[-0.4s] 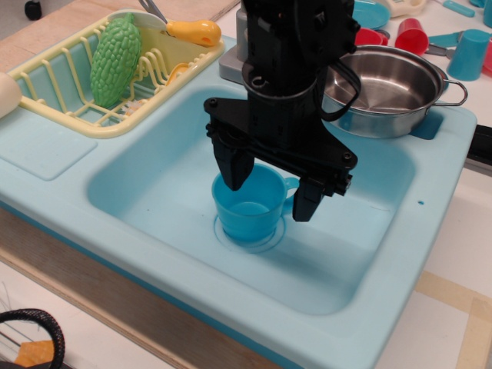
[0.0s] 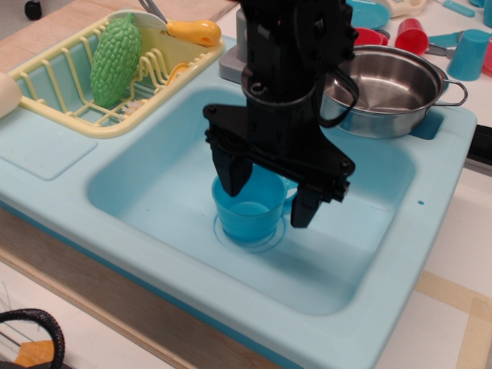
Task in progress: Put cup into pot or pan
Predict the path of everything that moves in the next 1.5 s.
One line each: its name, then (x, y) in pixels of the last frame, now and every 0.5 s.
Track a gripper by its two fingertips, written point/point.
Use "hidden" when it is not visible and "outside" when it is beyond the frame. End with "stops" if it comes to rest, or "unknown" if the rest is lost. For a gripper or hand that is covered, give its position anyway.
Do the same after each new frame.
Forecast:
blue plastic cup: (251, 203) (249, 203) (257, 167) (293, 74)
black gripper: (233, 195)/(298, 227) (239, 214)/(288, 238) (268, 187)/(292, 203) (310, 105)/(331, 122)

